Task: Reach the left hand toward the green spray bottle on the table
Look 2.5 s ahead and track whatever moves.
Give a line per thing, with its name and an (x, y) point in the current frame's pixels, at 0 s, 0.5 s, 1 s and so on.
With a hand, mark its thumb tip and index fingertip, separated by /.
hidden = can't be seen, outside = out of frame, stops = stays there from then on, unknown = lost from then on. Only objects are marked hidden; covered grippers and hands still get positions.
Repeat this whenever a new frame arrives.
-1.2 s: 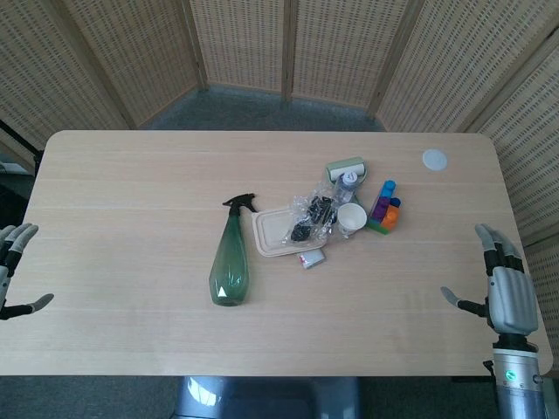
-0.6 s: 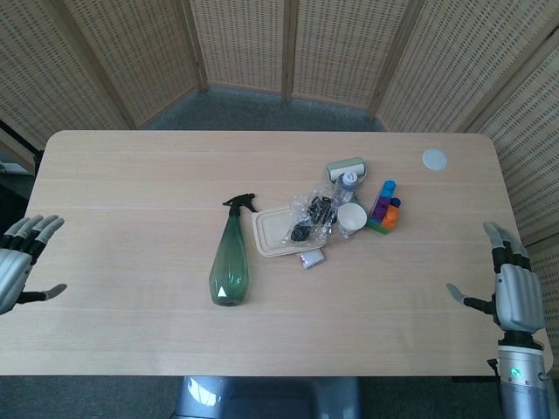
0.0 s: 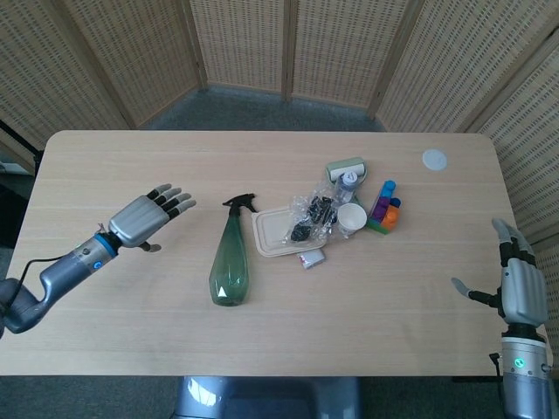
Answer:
green spray bottle: (231, 255) (231, 255) (232, 255) (234, 256) (237, 255) (245, 250)
left robot hand: (161, 248)/(196, 203) (196, 244)/(235, 206) (213, 247)/(249, 215) (224, 250)/(255, 224) (226, 244)/(247, 226) (224, 237)/(240, 221)
right robot hand: (452, 278)/(493, 219) (458, 277)/(501, 218) stops

